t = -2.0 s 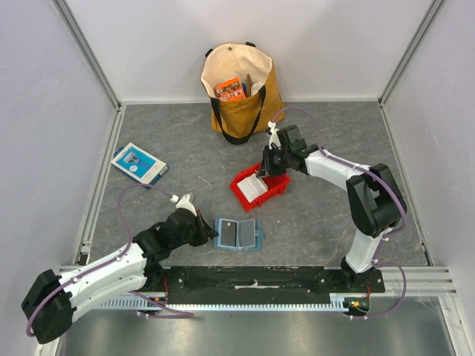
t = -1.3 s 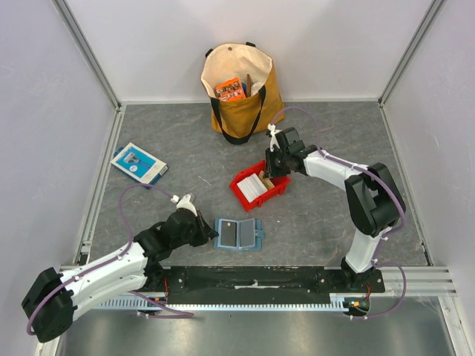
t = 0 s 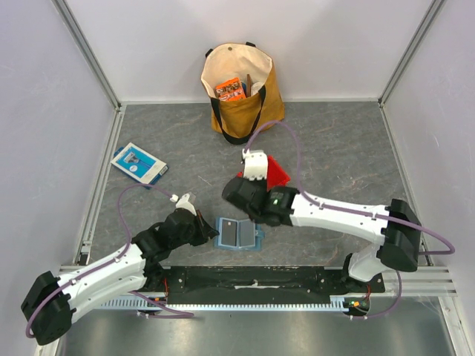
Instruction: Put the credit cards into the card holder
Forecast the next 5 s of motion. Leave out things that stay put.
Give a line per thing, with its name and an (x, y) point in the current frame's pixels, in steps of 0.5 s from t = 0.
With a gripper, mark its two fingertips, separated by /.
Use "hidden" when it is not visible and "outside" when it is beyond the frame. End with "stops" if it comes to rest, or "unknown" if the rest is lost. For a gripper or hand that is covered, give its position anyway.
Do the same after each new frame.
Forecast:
gold credit card: hidden hidden (226, 224) (226, 227) (231, 230) (237, 232) (240, 233) (242, 235) (243, 236) (240, 236) (237, 237)
robot's right gripper: (249, 188)/(249, 188) (240, 219)/(240, 219) (225, 220)/(225, 220) (225, 223)/(225, 223) (231, 223)/(231, 223) (244, 225)/(244, 225) (247, 225)/(247, 225) (243, 232)/(243, 232) (243, 233)/(243, 233) (239, 234)/(239, 234) (237, 236)/(237, 236)

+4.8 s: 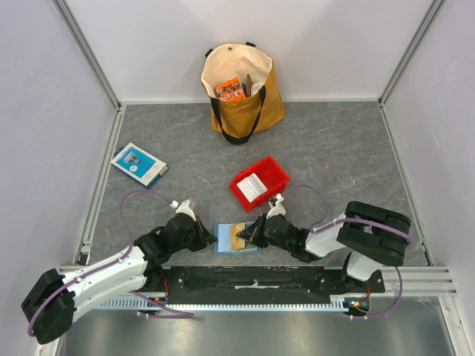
gold credit card: (237, 237) (237, 238) (234, 238) (230, 238) (228, 237) (230, 235) stops
robot's right gripper: (238, 235)/(238, 235) (236, 236)/(236, 237) (234, 234)/(243, 236) (231, 235)/(238, 236) (229, 235)/(235, 235) (236, 202)/(250, 202) (247, 172)/(264, 171) (248, 181)/(265, 179) (247, 183)/(262, 181) (250, 180)/(260, 179) (253, 178)/(258, 178)

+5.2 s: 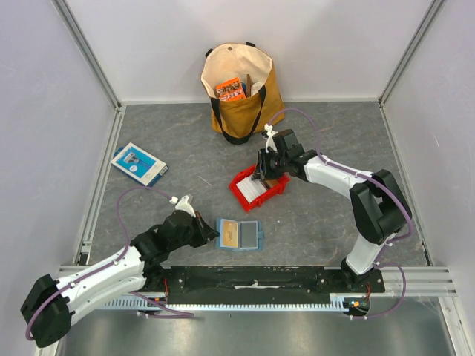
robot's right gripper: (254, 178)/(258, 178) (250, 177)/(265, 175) (249, 183)/(259, 181) (250, 182)/(257, 181) (253, 181)/(254, 181) (258, 184)/(258, 184) (257, 189)/(257, 189) (260, 175)/(260, 175) (267, 162)/(267, 162) (264, 182)/(264, 182) (255, 205)/(255, 205)

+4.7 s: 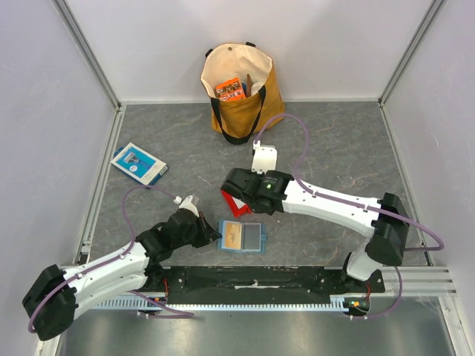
robot's right gripper: (259, 188)/(259, 188) (241, 219)/(241, 219) (226, 227)/(226, 227) (228, 227)/(228, 227) (228, 226)/(228, 226) (231, 228)/(231, 228) (242, 229)/(242, 229) (232, 224)/(232, 224) (227, 223)/(227, 223) stops

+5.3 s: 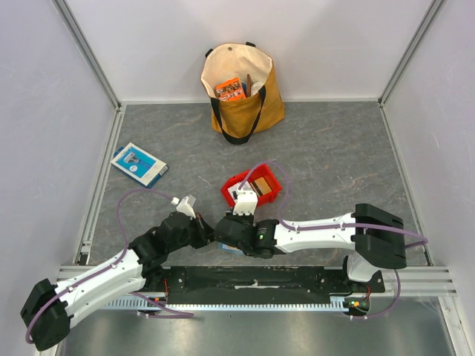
gold credit card: (233, 236) (233, 236) (235, 237) hidden hidden hidden (250, 241) stops
robot's right gripper: (230, 224)/(230, 224) (229, 225)/(229, 225) (229, 226)/(229, 226) (232, 228)/(232, 228) (239, 227)/(239, 227) (256, 232)/(256, 232) (241, 235)/(241, 235) (243, 237)/(243, 237) (244, 238)/(244, 238) (244, 238)/(244, 238) (240, 237)/(240, 237)

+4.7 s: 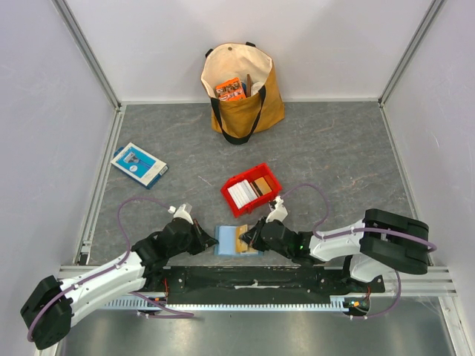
red plastic bin: (252, 190) (252, 190) (252, 190) (252, 190) (252, 190) (252, 190) (252, 190) (252, 190) (254, 188) (261, 185) (265, 182)
gold credit card: (241, 239) (240, 239) (239, 239) (238, 240) (235, 239) (231, 240) stops
brown credit card: (261, 186) (261, 186) (261, 186) (261, 186) (261, 186) (261, 186) (261, 186) (261, 186) (264, 185) (271, 181) (275, 179)
robot's right gripper: (240, 237)/(240, 237) (240, 237)/(240, 237) (238, 239)/(238, 239) (234, 235)/(243, 238) (230, 234)/(242, 236) (231, 236)/(239, 237) (229, 238)/(237, 238) (236, 191)/(251, 190) (250, 182)/(266, 180) (265, 176)/(280, 174) (256, 182)/(271, 179)

